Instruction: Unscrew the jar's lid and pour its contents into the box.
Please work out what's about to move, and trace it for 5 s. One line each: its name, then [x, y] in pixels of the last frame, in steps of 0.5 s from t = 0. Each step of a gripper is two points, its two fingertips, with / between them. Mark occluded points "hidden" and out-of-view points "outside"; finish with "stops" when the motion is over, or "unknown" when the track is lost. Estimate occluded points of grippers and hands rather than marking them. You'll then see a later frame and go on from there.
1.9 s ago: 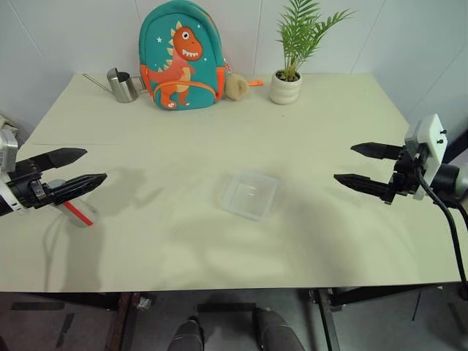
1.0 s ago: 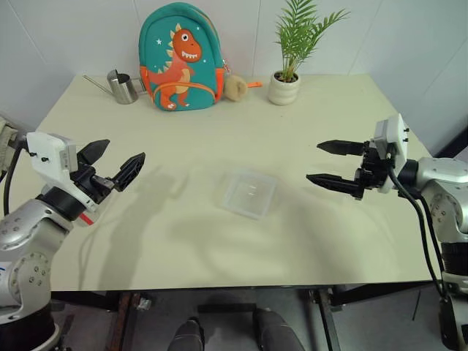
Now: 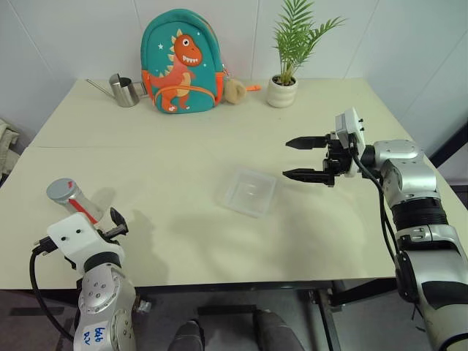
silver jar with red stripe: [76, 204] [76, 204] [76, 204] [76, 204] [76, 204] [77, 204] [77, 204] [83, 194] [138, 159] [200, 177] [222, 182]
grey lid with red arrow: [61, 189] [61, 189] [61, 189] [61, 189] [61, 189] [62, 189] [63, 189] [70, 177] [129, 140] [196, 153] [221, 160]
left gripper: [112, 207]/[71, 222] [107, 198]/[67, 215] [99, 191]/[60, 209] [93, 186]/[55, 204] [86, 188]/[58, 203] [83, 188]/[59, 202] [82, 187]/[59, 200] [88, 176]/[63, 185] [150, 146]/[124, 145] [214, 170]/[200, 156] [234, 182]/[226, 161]
right gripper: [282, 173]/[285, 144] [281, 170]/[285, 142] [279, 167]/[283, 139] [277, 167]/[282, 138] [276, 167]/[282, 137] [276, 166]/[281, 137] [275, 166]/[279, 137] [270, 169]/[274, 138] [263, 174]/[268, 137] [244, 174]/[259, 136] [218, 171]/[242, 140]

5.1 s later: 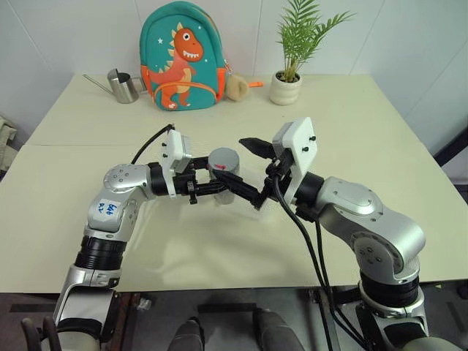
silver jar with red stripe: [224, 181] [227, 183] [227, 187] [227, 193] [223, 196] [219, 199] [220, 196] [223, 192] [220, 192] [217, 192] [214, 192]
grey lid with red arrow: [224, 160] [225, 163] [226, 166] [224, 171] [222, 174] [219, 177] [220, 174] [222, 170] [220, 170] [216, 169] [213, 169]
left gripper: [235, 183]/[228, 161] [237, 187]/[230, 163] [238, 191]/[231, 166] [237, 198]/[232, 171] [234, 203]/[230, 174] [231, 208]/[228, 178] [233, 204]/[229, 175] [235, 200]/[232, 171] [233, 198]/[229, 171] [231, 196]/[226, 171] [228, 196]/[223, 170]
right gripper: [212, 170]/[238, 140] [210, 173]/[232, 146] [210, 177]/[227, 150] [209, 183]/[219, 155] [205, 194]/[210, 155] [200, 205]/[200, 154] [199, 197]/[201, 147] [190, 194]/[194, 146] [198, 188]/[204, 143] [212, 187]/[220, 144] [227, 181]/[236, 142]

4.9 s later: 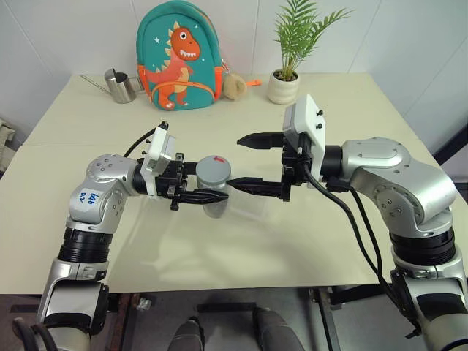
silver jar with red stripe: [214, 192] [213, 192] [219, 192] [220, 192] [221, 190] stops
grey lid with red arrow: [214, 169] [212, 170] [219, 168] [219, 167] [221, 166] stops
left gripper: [229, 196]/[223, 170] [227, 196]/[222, 170] [233, 197]/[228, 170] [234, 197]/[229, 170] [235, 195]/[230, 169] stops
right gripper: [226, 181]/[236, 143] [230, 181]/[238, 140] [193, 177]/[206, 138] [183, 180]/[197, 142] [193, 177]/[206, 140] [206, 179]/[219, 142] [214, 183]/[227, 145] [227, 184]/[241, 146] [221, 174]/[234, 135] [195, 174]/[210, 137] [191, 172]/[207, 135]

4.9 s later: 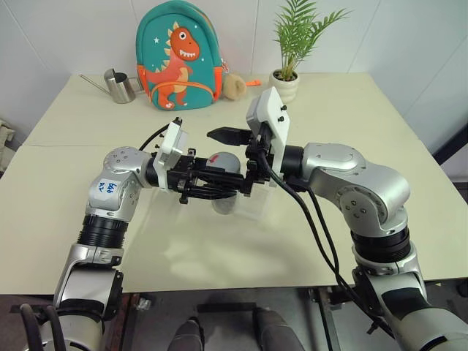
silver jar with red stripe: [224, 189] [224, 188] [224, 187] [224, 187] [224, 188] [224, 187] [225, 186] [226, 186] [226, 186] [220, 189] [197, 171]
grey lid with red arrow: [224, 165] [224, 165] [224, 165] [224, 165] [224, 165] [224, 164] [225, 163] [226, 162] [225, 160] [245, 139] [303, 164]
left gripper: [238, 193]/[233, 167] [238, 192]/[233, 167] [238, 192]/[233, 166] [238, 192]/[233, 166] [238, 193]/[233, 166] [238, 193]/[233, 166] [239, 192]/[234, 165] [239, 192]/[235, 165] [239, 192]/[235, 165] [234, 196]/[229, 172] [211, 176]/[203, 155]
right gripper: [190, 172]/[206, 135] [194, 173]/[210, 137] [204, 176]/[218, 140] [210, 178]/[224, 141] [213, 177]/[227, 140] [213, 178]/[227, 141] [210, 179]/[224, 141] [210, 175]/[221, 143] [210, 171]/[219, 144] [230, 149]/[241, 124] [287, 167]/[303, 153]

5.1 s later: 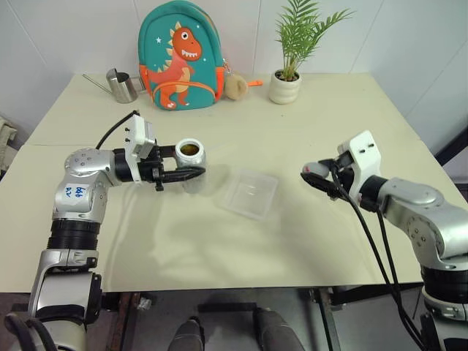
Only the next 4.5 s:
silver jar with red stripe: [192, 166] [200, 142] [217, 142] [244, 150] [268, 141] [283, 140] [283, 142] [271, 122] [230, 125] [204, 147]
grey lid with red arrow: [316, 172] [318, 204] [321, 205] [322, 204] [328, 208] [330, 209] [329, 209] [328, 208] stops
left gripper: [205, 170]/[197, 150] [215, 146]/[205, 127] [233, 151]/[226, 127] [260, 146]/[251, 156] [284, 152]/[276, 146] [295, 156]/[288, 150] [293, 161]/[288, 150] [287, 131]/[280, 130] [245, 122]/[228, 122] [215, 139]/[193, 135]
right gripper: [301, 173]/[317, 162] [298, 206]/[325, 195] [298, 208]/[320, 189] [303, 219]/[322, 192] [300, 215]/[320, 191] [301, 211]/[322, 186] [299, 205]/[320, 181] [300, 202]/[320, 177] [308, 202]/[327, 176] [315, 205]/[333, 180]

